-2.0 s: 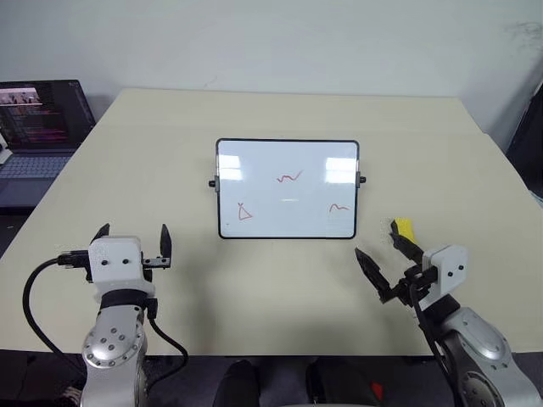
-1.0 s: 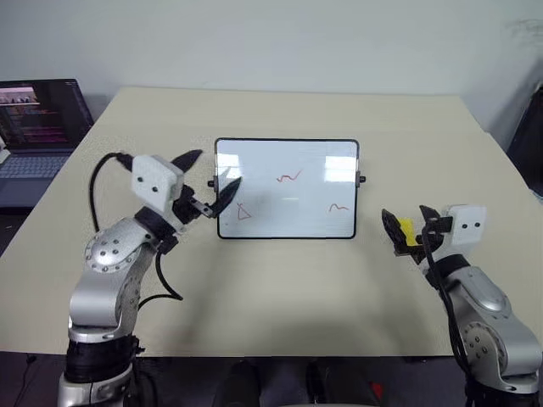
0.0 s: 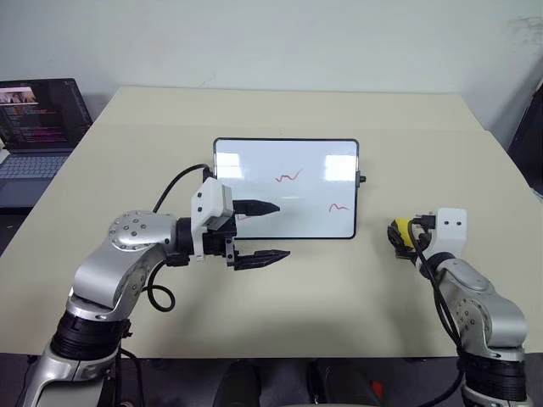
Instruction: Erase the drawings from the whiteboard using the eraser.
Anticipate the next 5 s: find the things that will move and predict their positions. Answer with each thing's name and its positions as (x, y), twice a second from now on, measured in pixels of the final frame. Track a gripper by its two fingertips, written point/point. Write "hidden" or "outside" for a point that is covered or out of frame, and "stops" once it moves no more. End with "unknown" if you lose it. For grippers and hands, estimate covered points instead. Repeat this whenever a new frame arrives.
yellow and black eraser: (404, 231) (405, 231) (398, 231) (358, 226) (293, 208) (246, 201) hidden hidden hidden hidden hidden
left gripper: (280, 209)/(290, 253) (278, 215)/(289, 258) (261, 222)/(275, 261) (231, 227)/(251, 260) (215, 227)/(235, 260) (202, 227)/(223, 259) (204, 226)/(226, 259) (205, 229)/(226, 262) (207, 229)/(227, 262) stops
right gripper: (389, 226)/(416, 221) (392, 222)/(415, 219) (385, 225)/(406, 221) (344, 224)/(364, 217) (284, 210)/(297, 199) (242, 208)/(249, 193) (239, 212)/(244, 198) (237, 220)/(241, 204) (246, 219)/(248, 204) stops

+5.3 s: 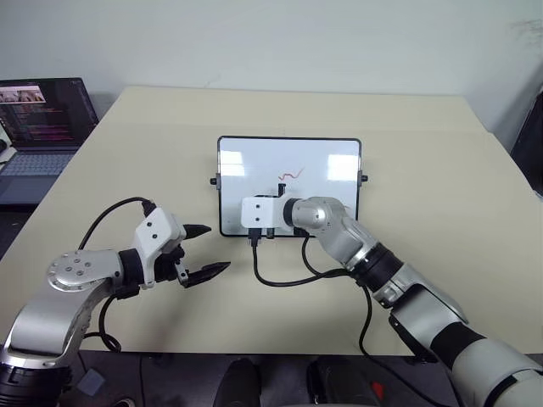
yellow and black eraser: hidden hidden hidden (302, 172) (292, 187) (286, 187) (281, 179) (278, 174) (280, 176) (287, 178) (298, 175)
left gripper: (212, 229)/(232, 263) (221, 221)/(239, 256) (230, 211)/(247, 245) (235, 204)/(251, 239) (233, 199)/(250, 234) (230, 191)/(249, 225) (227, 191)/(247, 223) (226, 192)/(246, 224) (226, 192)/(246, 224) (227, 191)/(247, 224) (234, 188)/(253, 222)
right gripper: (249, 220)/(251, 204) (271, 202)/(278, 189) (288, 179)/(301, 169) (293, 175)/(308, 166) (284, 191)/(297, 180) (279, 192)/(292, 180) (274, 184)/(286, 172) (272, 180)/(283, 167) (274, 182)/(285, 170) (280, 183)/(292, 172) (290, 180)/(304, 169)

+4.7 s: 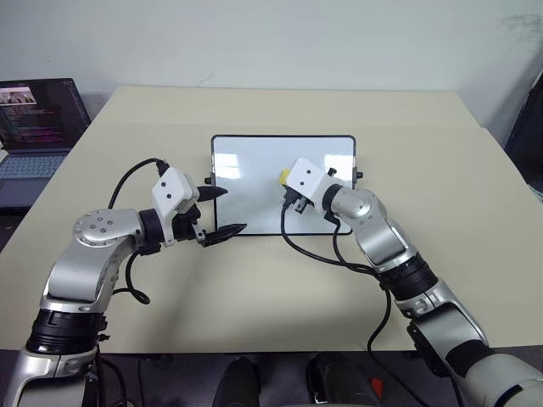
yellow and black eraser: (289, 180) (304, 172) (350, 223) (347, 198) (342, 199) (337, 200) (341, 198) (344, 198) (341, 223) (323, 187) (359, 206)
left gripper: (228, 191)/(248, 225) (238, 187)/(257, 220) (264, 189)/(277, 226) (266, 191)/(276, 228) (266, 191)/(275, 228) (266, 191)/(275, 228) (266, 191)/(275, 228) (267, 192)/(277, 229) (266, 197)/(276, 233) (261, 199)/(272, 237) (285, 205)/(294, 246)
right gripper: (283, 185)/(294, 173) (295, 176)/(310, 166) (339, 225)/(356, 214) (338, 200)/(355, 191) (333, 202)/(349, 192) (329, 204)/(344, 193) (334, 202)/(348, 191) (336, 202)/(351, 192) (333, 227)/(348, 216) (316, 192)/(330, 180) (349, 209)/(367, 199)

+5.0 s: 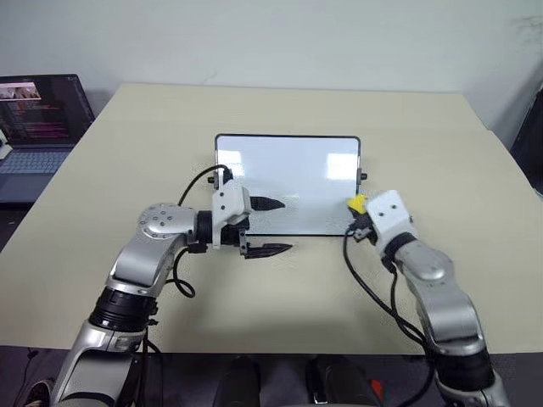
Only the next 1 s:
yellow and black eraser: (359, 206) (402, 224) (402, 233)
left gripper: (285, 205)/(294, 246) (322, 215)/(323, 260) (321, 217)/(322, 263)
right gripper: (349, 209)/(367, 199) (391, 218)/(411, 215) (384, 219)/(417, 216)

